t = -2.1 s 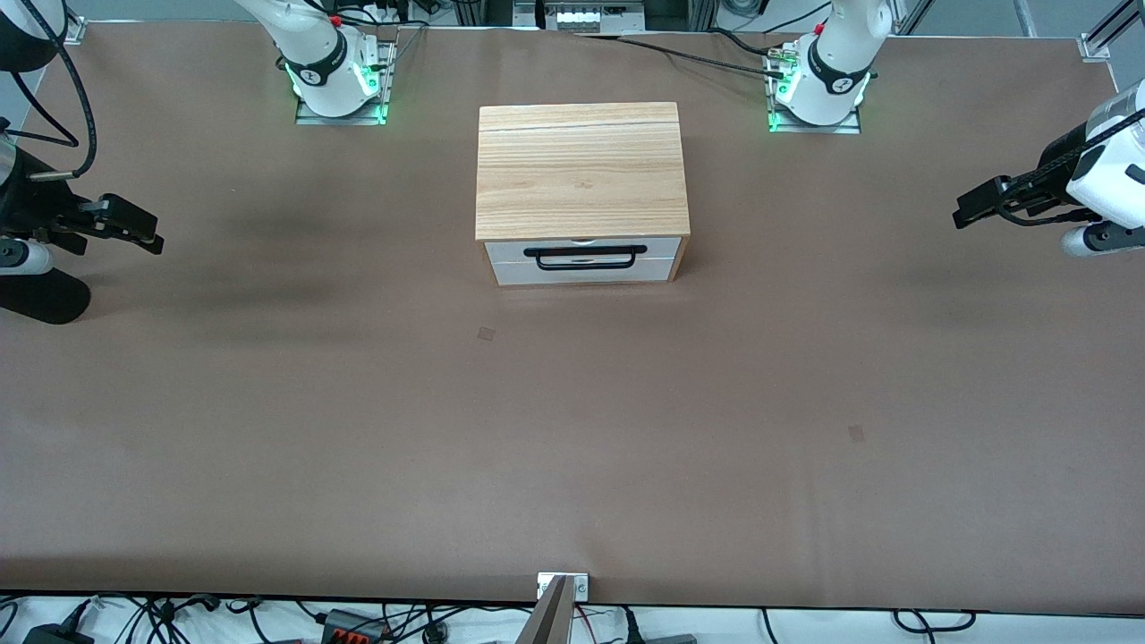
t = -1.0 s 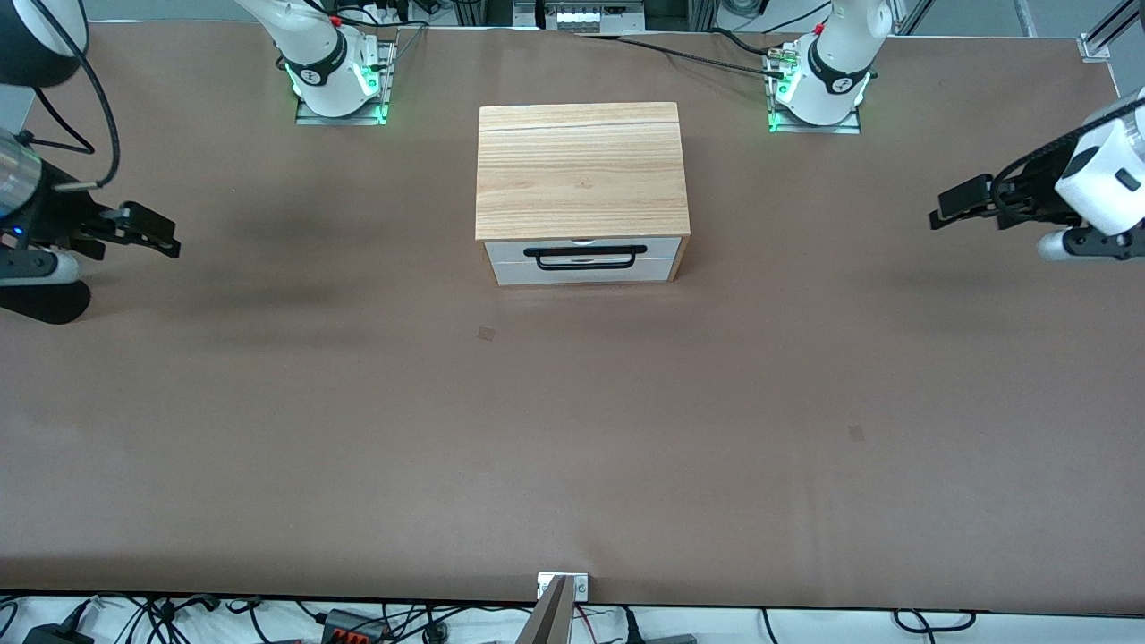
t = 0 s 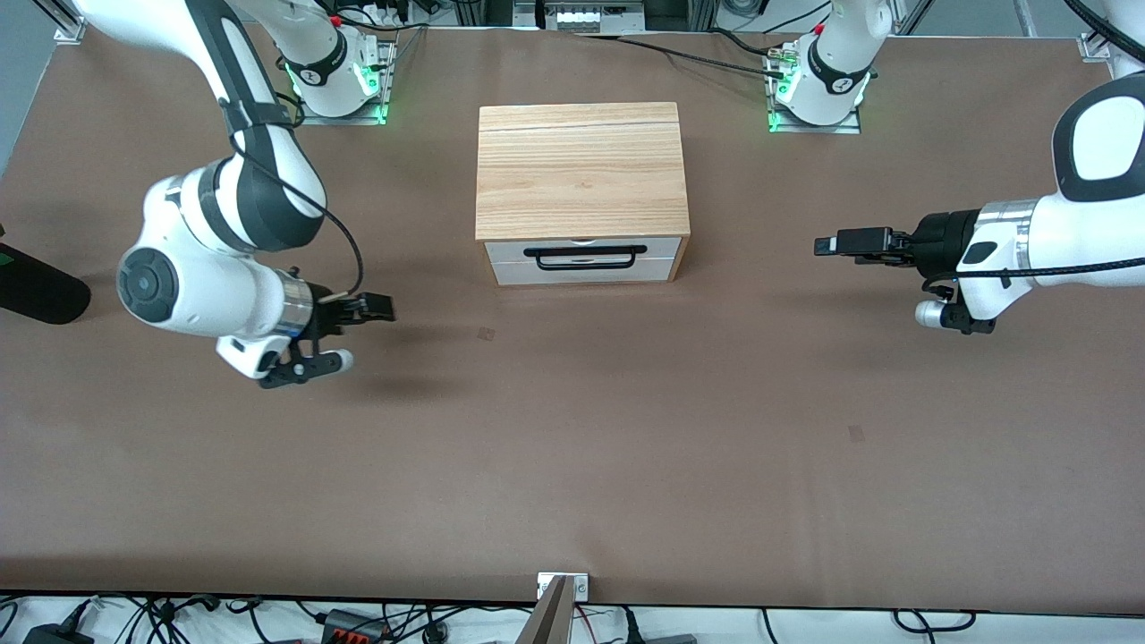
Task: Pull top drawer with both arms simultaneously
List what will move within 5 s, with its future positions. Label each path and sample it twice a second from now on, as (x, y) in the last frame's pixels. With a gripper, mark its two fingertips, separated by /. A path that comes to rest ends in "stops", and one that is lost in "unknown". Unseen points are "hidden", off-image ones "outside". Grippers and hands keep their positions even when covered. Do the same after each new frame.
robot's left gripper: (816, 246)/(853, 256) (839, 278)/(851, 297) (739, 281)/(746, 302) (694, 261)/(688, 279) (657, 255)/(647, 269) (638, 254)/(631, 269) (620, 253)/(615, 265) (616, 256)/(614, 263) (615, 258)/(613, 262) (614, 264)/(613, 267) (616, 286)/(616, 289)
robot's right gripper: (340, 329)/(389, 316) (421, 320)/(455, 304) (484, 308)/(499, 286) (519, 287)/(518, 267) (548, 272)/(547, 252) (552, 269)/(551, 255) (555, 265)/(555, 252) (559, 259)/(559, 256) (560, 259)/(559, 256) (559, 263)/(559, 259) (561, 285)/(561, 282)

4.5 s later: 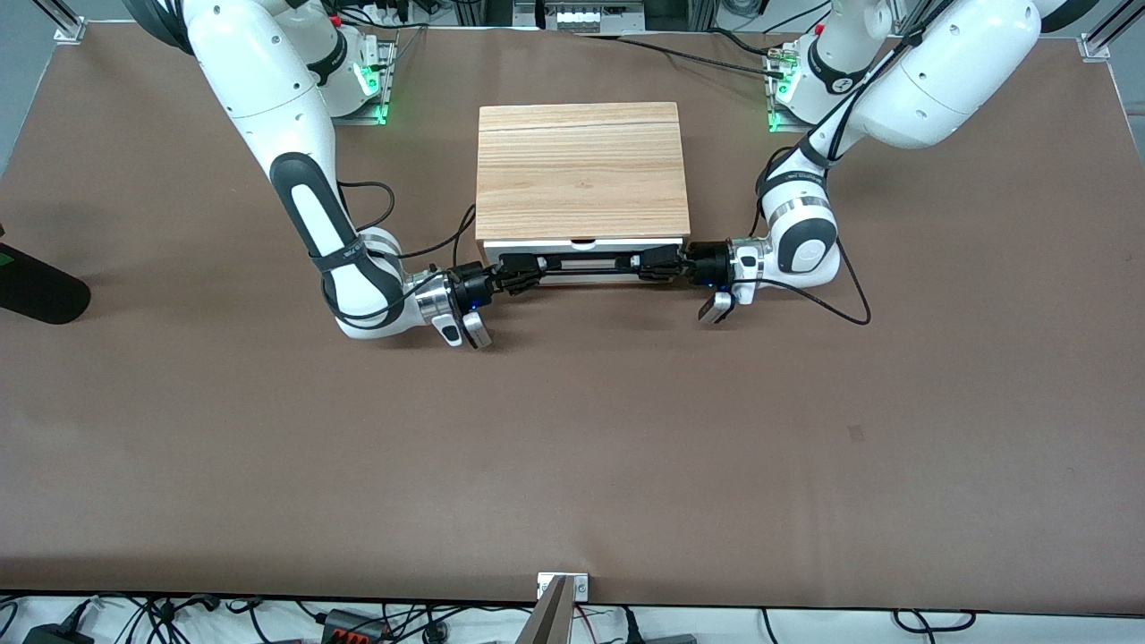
white-fronted wooden drawer with black handle: (581, 199) (583, 216) (585, 234) (585, 243) stops
robot's left gripper: (614, 265)/(614, 268) (617, 288)/(616, 291) (619, 306)/(619, 310) (620, 315)/(620, 319) (634, 328)/(633, 335) (640, 335)/(638, 344) (666, 345)/(668, 354) (720, 352)/(733, 365) (771, 337)/(797, 361) (849, 295)/(894, 321) (926, 309)/(989, 327)
robot's right gripper: (559, 264)/(559, 261) (561, 287)/(561, 283) (564, 306)/(563, 303) (565, 315)/(564, 312) (556, 330)/(556, 322) (551, 340)/(550, 325) (533, 359)/(535, 345) (471, 346)/(491, 327) (368, 344)/(401, 328) (251, 340)/(306, 340) (104, 309)/(172, 317)

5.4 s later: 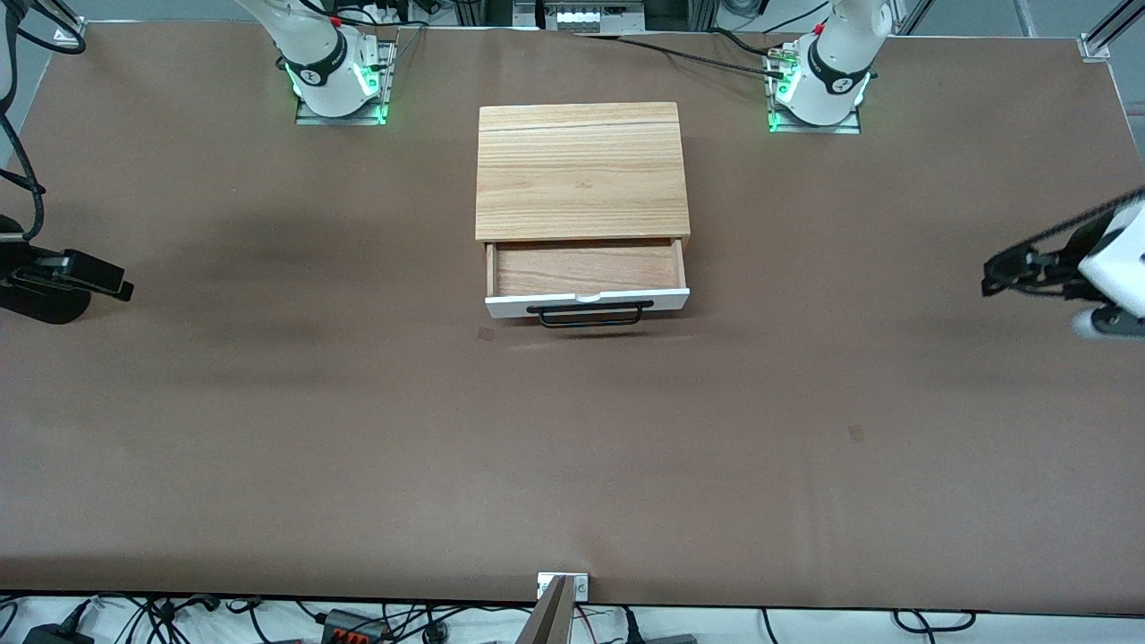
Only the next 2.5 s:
robot's left gripper: (982, 292)/(1056, 296) (995, 260)/(1066, 259) (998, 263)/(1070, 261) (991, 237)/(1065, 235) (1003, 237)/(1075, 234) (992, 236)/(1064, 235)
robot's right gripper: (55, 287)/(126, 293) (75, 258)/(145, 263) (96, 237)/(164, 240) stops

